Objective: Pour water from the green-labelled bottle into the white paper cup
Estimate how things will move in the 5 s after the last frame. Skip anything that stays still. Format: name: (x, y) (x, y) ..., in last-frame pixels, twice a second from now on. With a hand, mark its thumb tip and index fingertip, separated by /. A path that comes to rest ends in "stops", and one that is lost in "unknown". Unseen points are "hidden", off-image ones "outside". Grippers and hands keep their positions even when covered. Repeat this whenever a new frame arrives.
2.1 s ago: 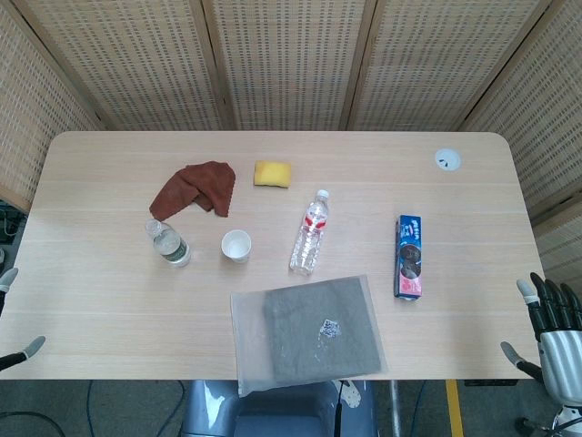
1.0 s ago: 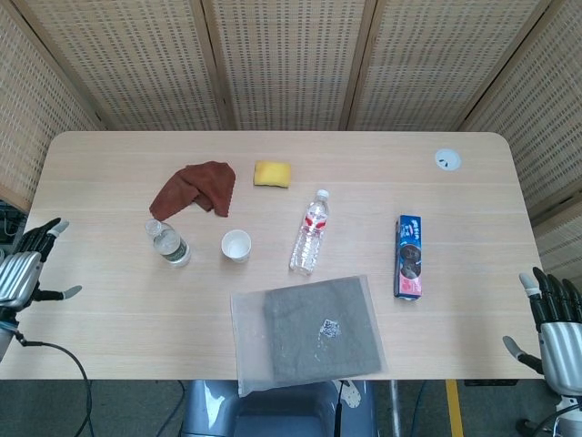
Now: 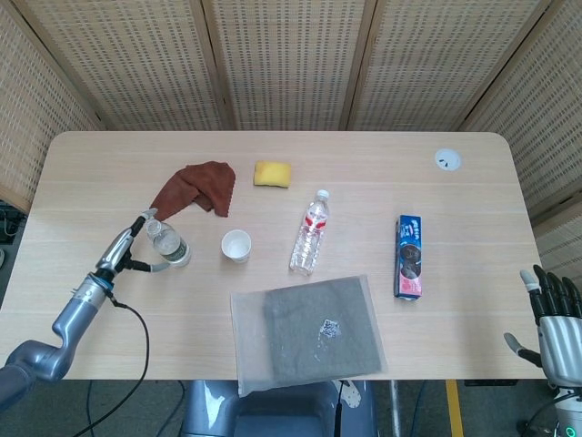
green-labelled water bottle: (169, 244) (172, 244) (172, 242) (156, 233) (146, 229) (153, 226) (162, 224) (169, 226) (172, 225) (180, 224) (182, 225)
left robot hand: (169, 264)/(156, 210) (187, 263)/(175, 211) (188, 251)/(185, 230) (173, 243)/(169, 222) (160, 242)/(158, 213) (163, 240)/(166, 210) (163, 239)/(170, 207) (166, 239)/(175, 210) (167, 238)/(180, 210) (174, 238)/(189, 209) (176, 239)/(191, 209)

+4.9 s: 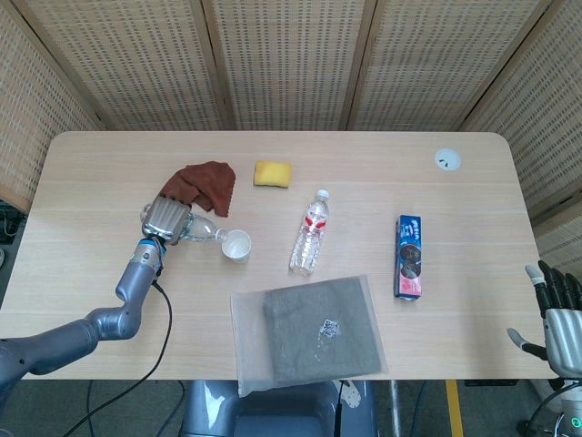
green-labelled water bottle: (182, 225) (182, 223) (179, 222) (177, 222) (176, 223) (178, 223) (175, 216) (169, 220) (170, 230) stops
left robot hand: (176, 239)/(191, 209) (176, 239)/(193, 208) (174, 237)/(190, 207) (172, 237)/(187, 207) (171, 238)/(185, 208) (175, 238)/(185, 208) (182, 230)/(182, 201) (184, 233)/(178, 210) (186, 240)/(181, 220) (188, 246)/(186, 222) (185, 245)/(166, 200)

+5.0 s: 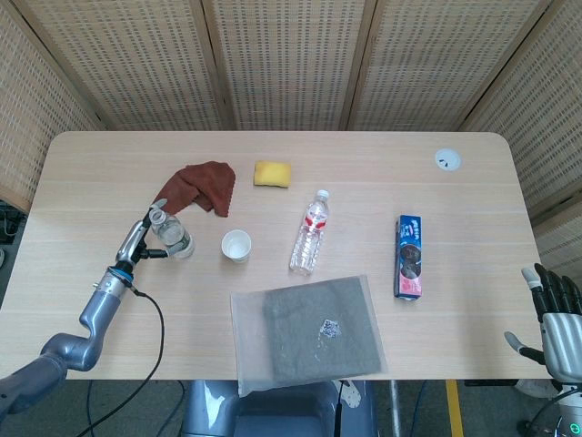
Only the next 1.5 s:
left robot hand: (185, 245)/(166, 200) (159, 249)/(143, 198) (107, 270)/(89, 208) (63, 302)/(30, 238)

